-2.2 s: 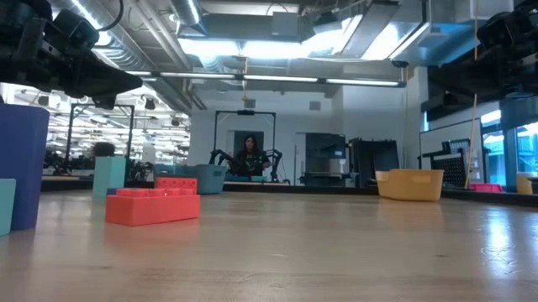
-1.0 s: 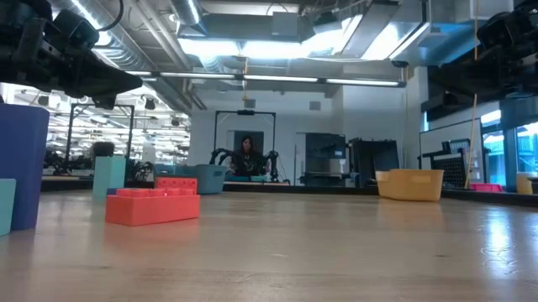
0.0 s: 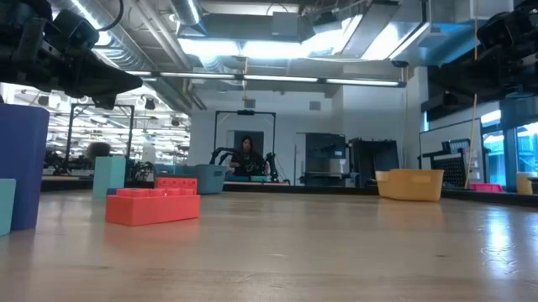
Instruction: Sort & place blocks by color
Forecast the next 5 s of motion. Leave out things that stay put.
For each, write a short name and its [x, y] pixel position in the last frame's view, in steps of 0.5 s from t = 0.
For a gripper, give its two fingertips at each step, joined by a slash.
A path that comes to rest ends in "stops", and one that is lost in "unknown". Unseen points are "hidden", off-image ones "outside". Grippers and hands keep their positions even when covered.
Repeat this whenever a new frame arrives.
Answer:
robot's right gripper: [427, 78]/[425, 79] [427, 78]/[425, 80] [427, 78]/[425, 80] [427, 79]/[425, 80] [427, 79]/[425, 80] [427, 78]/[425, 80] [427, 79]/[425, 80] [427, 79]/[425, 80] [427, 78]/[425, 79] [427, 78]/[425, 80] outside

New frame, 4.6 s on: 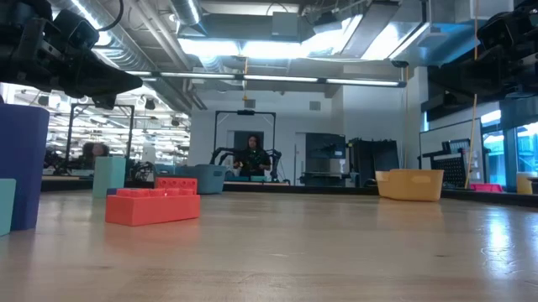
robot's left gripper: [141, 85]/[141, 85] [141, 85]/[141, 85] [141, 85]/[141, 85] [141, 85]/[141, 85] [141, 85]/[141, 85] [141, 85]/[141, 85] [142, 82]/[142, 82] outside [166, 25]/[170, 10] [127, 62]/[121, 52] [121, 107]/[105, 101]
robot's right gripper: [427, 78]/[425, 79] outside outside [402, 12]/[393, 37] [397, 8]/[389, 34] [374, 10]/[371, 35] [370, 6]/[367, 32] outside/[367, 24] stops

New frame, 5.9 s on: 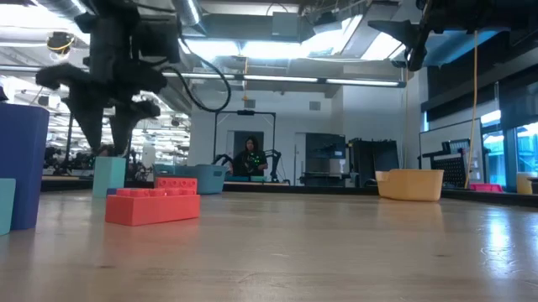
robot's left gripper: [121, 153]/[99, 149] [119, 168]/[98, 167] [117, 168]/[100, 167] [149, 124]/[143, 122] outside outside [64, 11]/outside outside outside outside [72, 22]/outside
robot's right gripper: outside/[367, 24] outside/[367, 24] outside/[367, 24] outside/[367, 24] outside/[371, 1] outside stops

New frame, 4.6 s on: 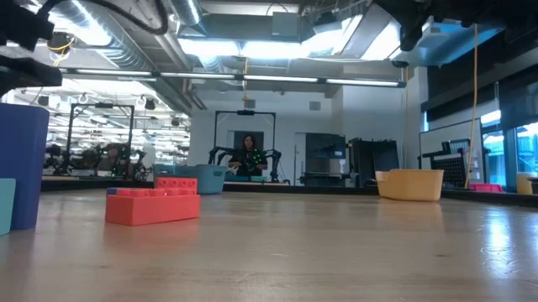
red block: [176, 187] [176, 187] [176, 187] [176, 187] [176, 187] [176, 187] [176, 187] [176, 187] [200, 130] [230, 1] [231, 3]
robot's left gripper: outside outside outside [213, 8]/outside [202, 68]/[209, 56] [183, 160]/[192, 157] [172, 187]/[183, 190] [171, 193]/[178, 196] [208, 125]/[212, 123] outside [244, 0]/outside

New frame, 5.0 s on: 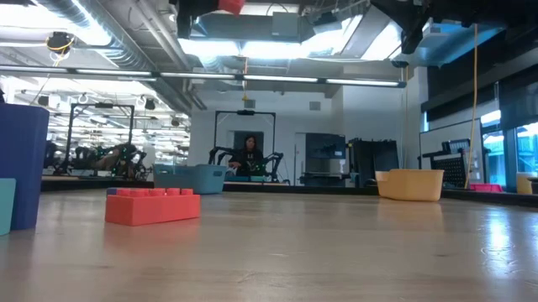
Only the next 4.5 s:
red block: [231, 3] [218, 53] [190, 131] [182, 166] hidden hidden hidden hidden hidden hidden
robot's left gripper: [244, 0]/outside [227, 54]/[231, 51] [183, 146]/[187, 146] [180, 174]/[185, 175] [175, 174]/[183, 176] [189, 154]/[201, 157] [228, 70]/[239, 62] [224, 1]/outside stops

